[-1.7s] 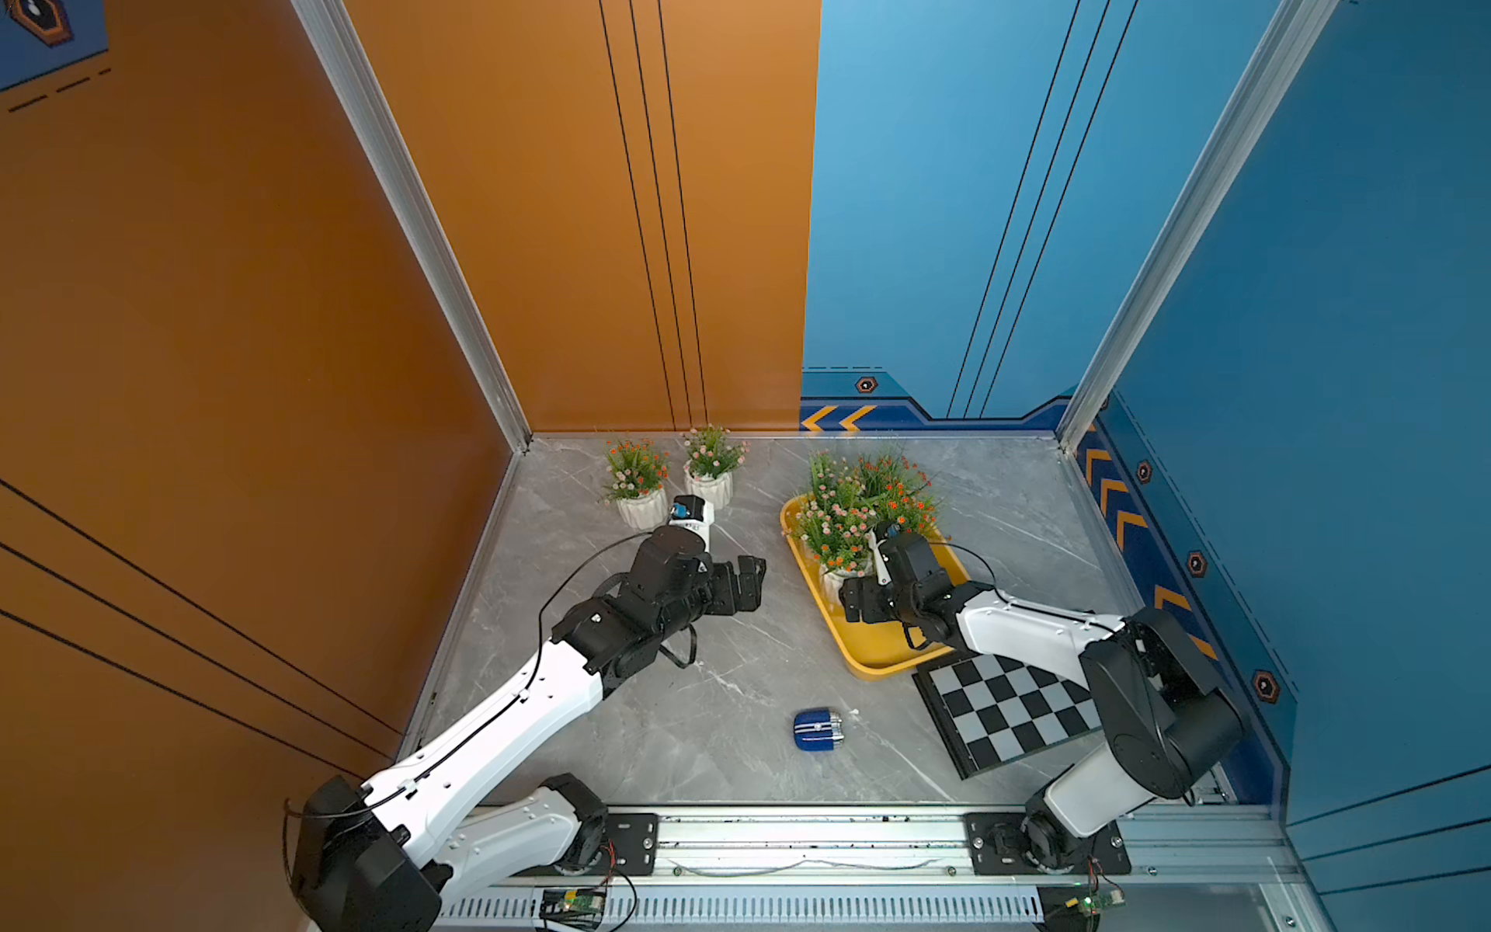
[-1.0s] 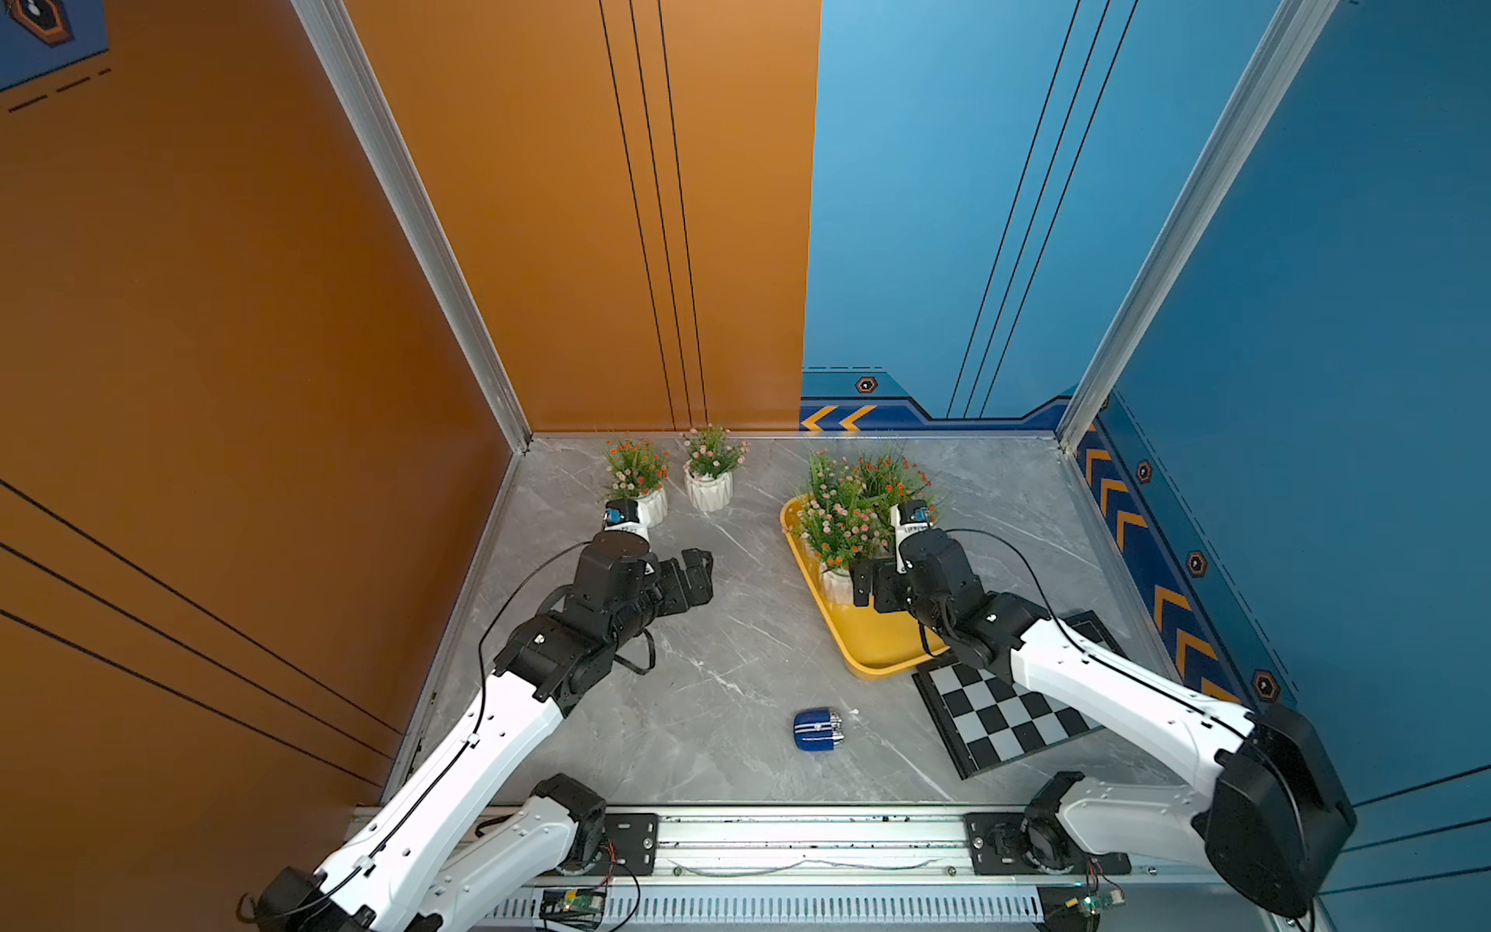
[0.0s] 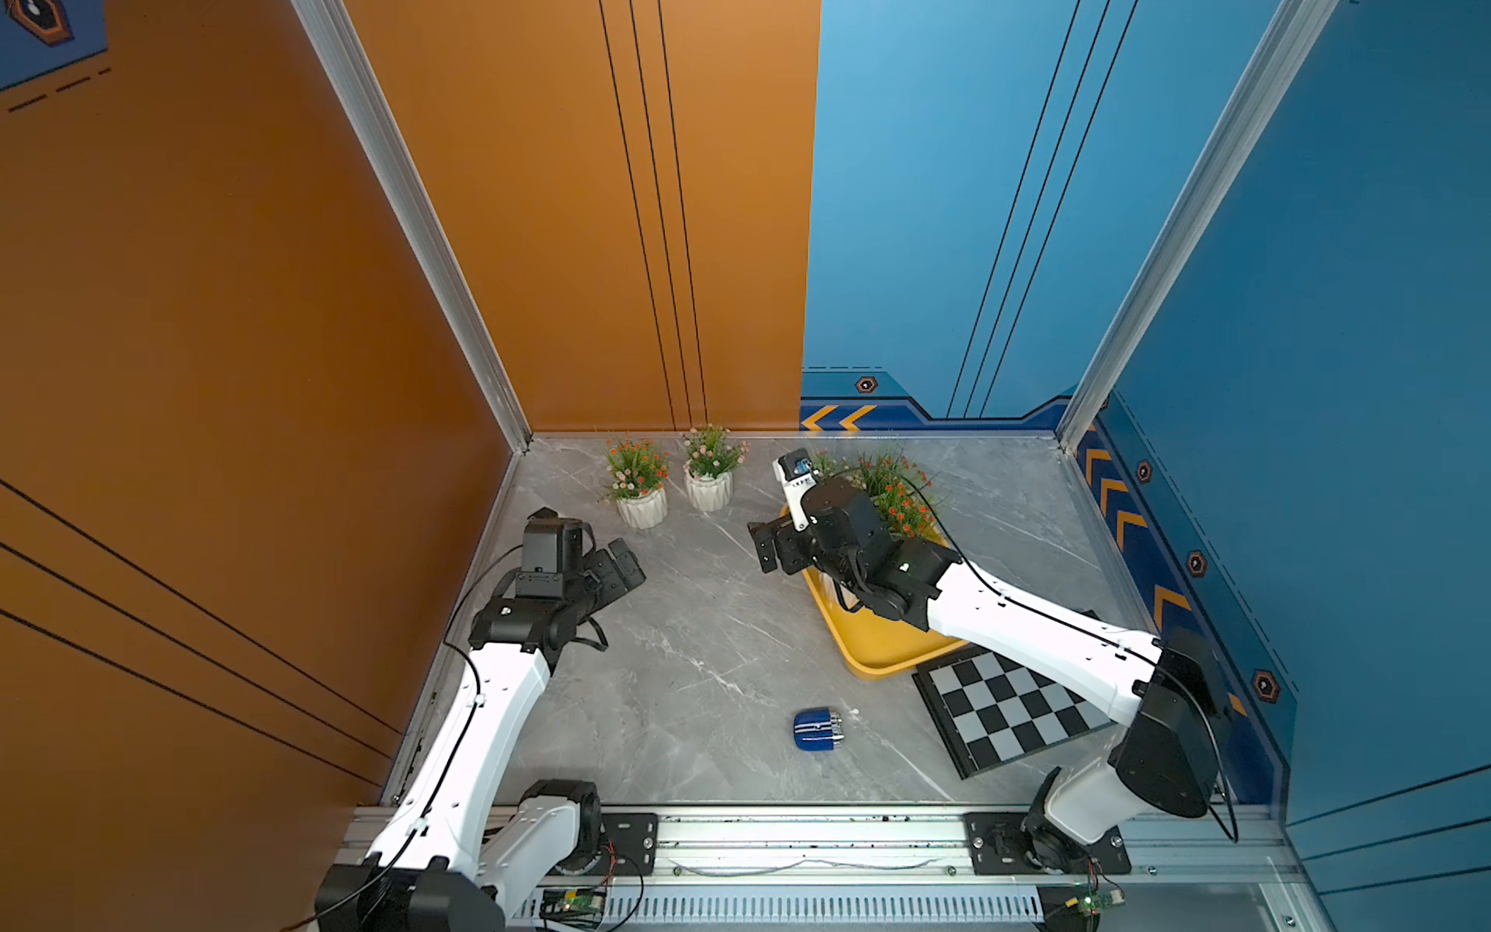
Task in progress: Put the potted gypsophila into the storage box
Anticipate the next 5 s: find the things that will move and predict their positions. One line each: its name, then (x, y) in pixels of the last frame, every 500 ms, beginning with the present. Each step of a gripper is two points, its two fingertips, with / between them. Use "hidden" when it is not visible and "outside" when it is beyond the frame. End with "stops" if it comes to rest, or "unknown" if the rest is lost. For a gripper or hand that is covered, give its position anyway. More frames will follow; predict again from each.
white pot with orange-red flowers: (638, 485) (638, 485) (638, 485) (642, 487) (659, 501) (690, 532) (735, 562) stops
white pot with pink flowers: (711, 468) (711, 468) (711, 468) (711, 468) (711, 468) (711, 468) (711, 468) (711, 468) (711, 468) (716, 472) (737, 493)
robot's left gripper: (580, 591)/(634, 558) (575, 534)/(598, 490) (588, 488)/(596, 446) (636, 467)/(641, 430) (669, 486)/(676, 450) (689, 525)/(701, 491) (727, 557)/(745, 527) (688, 524)/(706, 490) (683, 473)/(694, 439) (711, 449)/(717, 416) (752, 472)/(760, 441)
robot's right gripper: (751, 526)/(809, 500) (724, 529)/(776, 498) (711, 525)/(760, 494) (720, 522)/(768, 495) (725, 527)/(773, 502) (760, 548)/(811, 523) (784, 553)/(838, 528) (797, 545)/(853, 522) (804, 519)/(862, 501) (804, 519)/(862, 504) (799, 534)/(857, 517)

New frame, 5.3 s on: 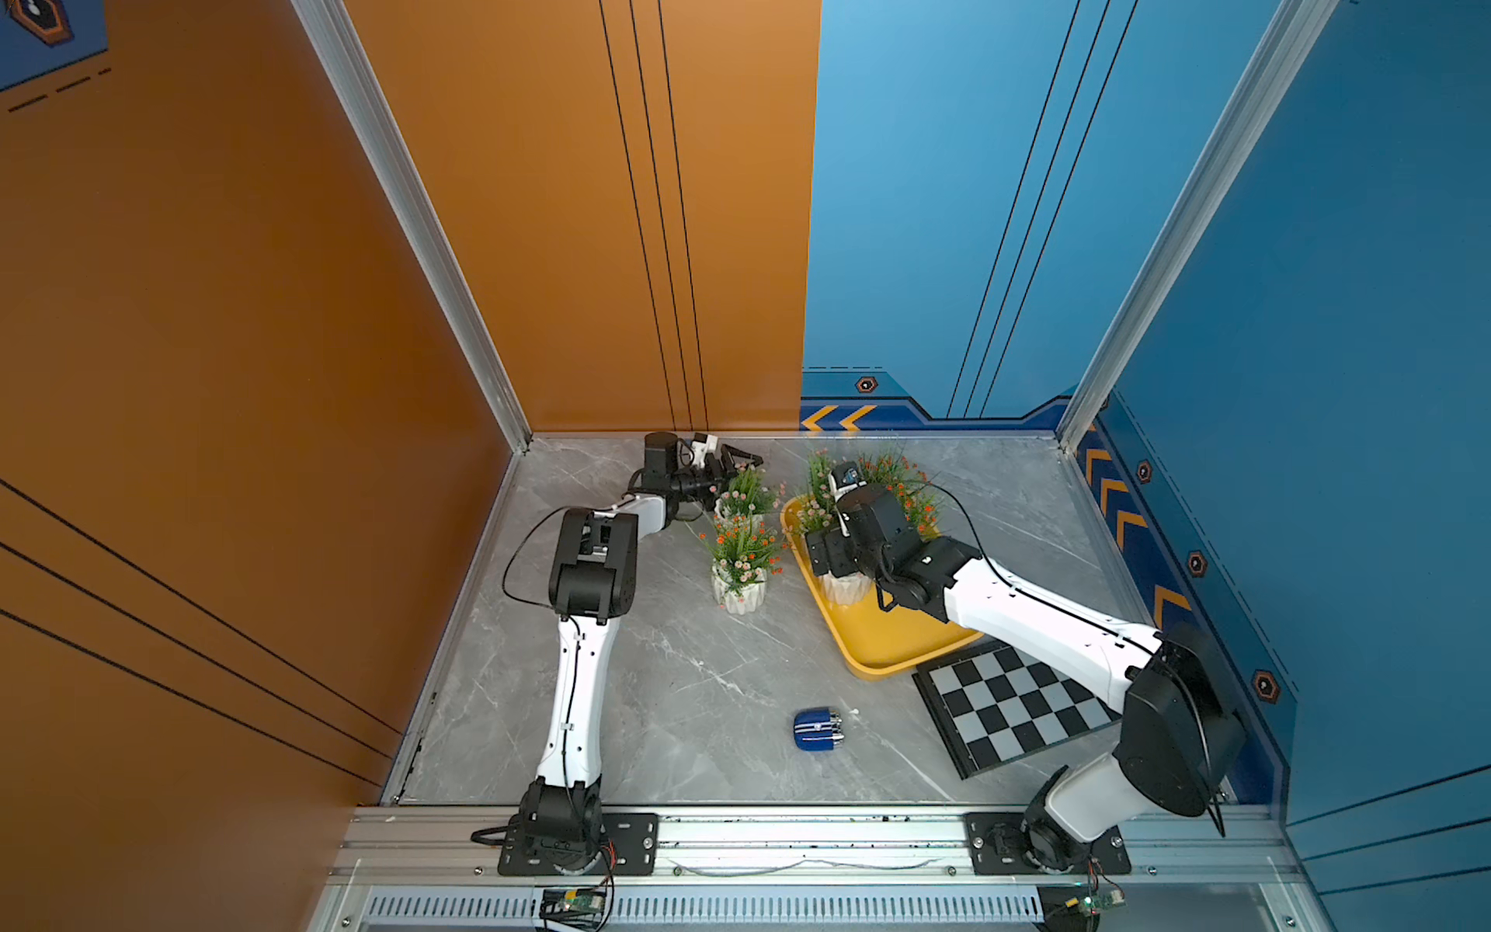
robot's left gripper: (753, 492)/(763, 463) (757, 514)/(773, 485) (753, 511)/(768, 480) (708, 520)/(728, 487) (676, 566)/(708, 536) (644, 601)/(700, 589) (643, 644)/(707, 643) (675, 610)/(738, 623) (641, 622)/(706, 627) stops
robot's right gripper: (811, 537)/(868, 519) (832, 524)/(885, 515) (836, 520)/(886, 514) (837, 517)/(890, 512) (831, 524)/(889, 519) (808, 546)/(864, 538) (757, 608)/(807, 595) (770, 603)/(808, 600) (749, 582)/(779, 581) (752, 577)/(765, 575) (758, 572)/(764, 571)

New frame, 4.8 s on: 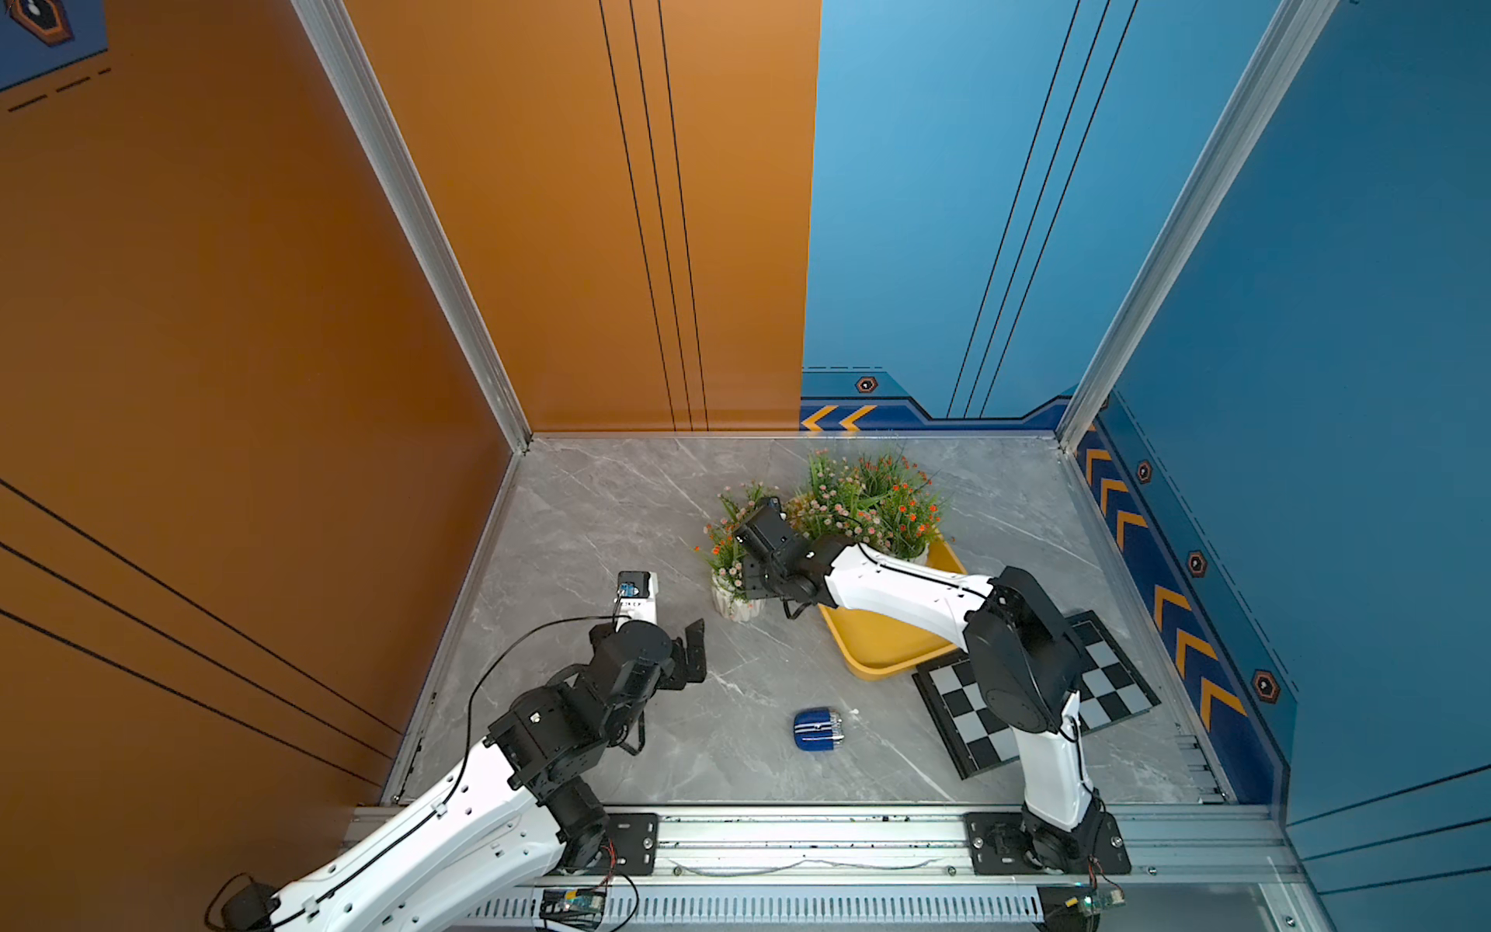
white pot with orange-red flowers: (736, 571) (736, 576) (748, 582) (780, 585) (865, 582) (948, 578) (934, 587) (926, 589) stops
robot's left gripper: (636, 622)/(702, 624) (636, 623)/(702, 624) (636, 623)/(702, 623) (642, 626)/(707, 626) (678, 611)/(742, 616) (711, 586)/(775, 594) (722, 577)/(786, 586) (721, 577)/(785, 585) (708, 578)/(773, 586) (637, 586)/(698, 576) (678, 582)/(732, 568)
robot's right gripper: (756, 574)/(768, 573) (759, 572)/(763, 571) (769, 578)/(774, 576) (805, 581)/(810, 579) (899, 570)/(904, 569) (973, 584)/(978, 586) (954, 582)/(959, 583) (940, 571)/(968, 580) (939, 549)/(972, 561) (839, 563)/(874, 565) (809, 563)/(847, 554)

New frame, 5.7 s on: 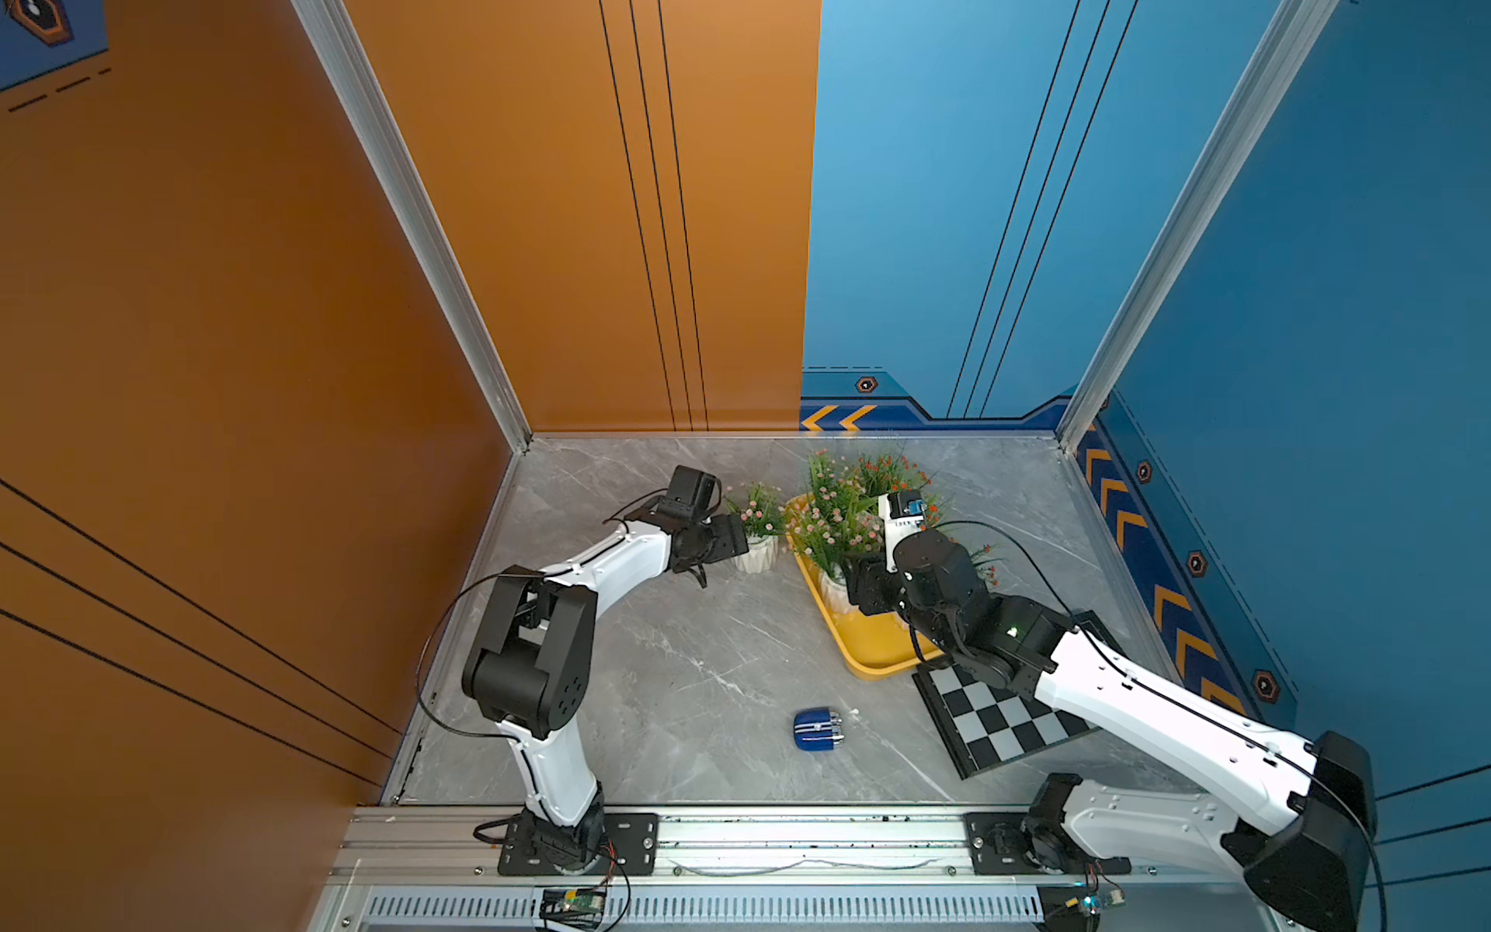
white pot with pink flowers: (753, 527) (753, 527) (751, 534) (771, 561) (832, 594) (882, 617) stops
robot's left gripper: (699, 552)/(744, 539) (716, 537)/(740, 533) (729, 536)/(734, 535) (724, 552)/(730, 552) (799, 604)/(806, 607) (857, 596)/(863, 599) (852, 613)/(859, 617) (822, 584)/(859, 604) (583, 566)/(651, 560) (553, 585)/(614, 572) (567, 572)/(624, 563)
robot's right gripper: (841, 557)/(879, 551) (862, 555)/(900, 552) (899, 554)/(939, 554) (940, 553)/(991, 560) (986, 551)/(1054, 569) (1020, 569)/(1088, 595) (1039, 572)/(1107, 605) (1040, 575)/(1106, 609) (1037, 570)/(1102, 602) (1039, 569)/(1102, 600) (1014, 567)/(1072, 590)

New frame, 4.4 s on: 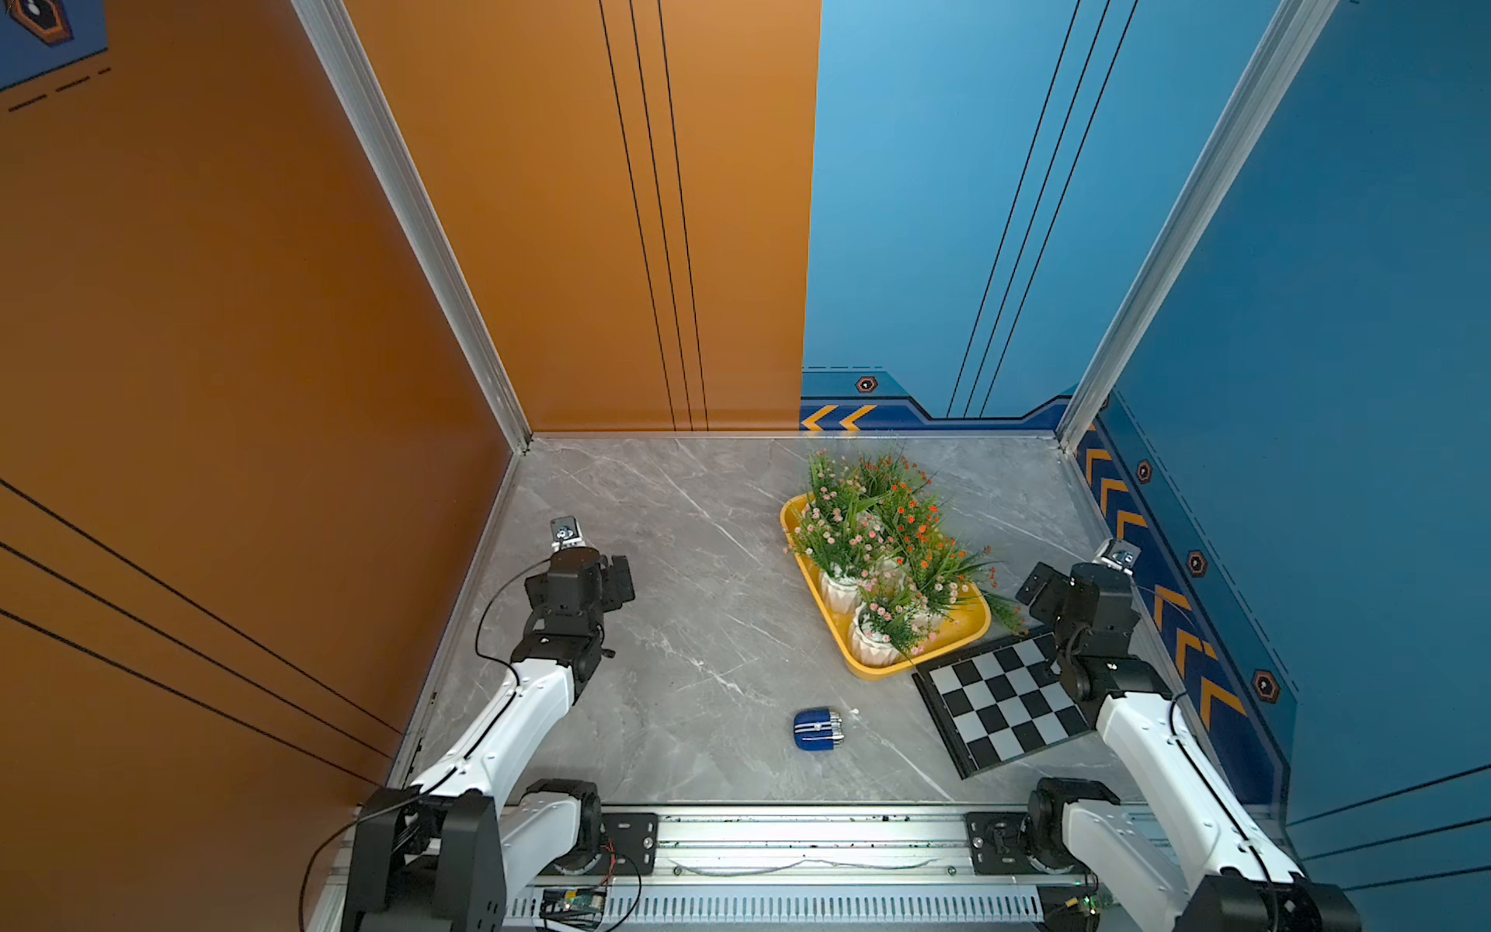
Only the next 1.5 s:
robot's right gripper: (1041, 570)/(1103, 602) (1021, 569)/(1080, 594) (982, 550)/(1040, 563) (977, 548)/(1036, 559)

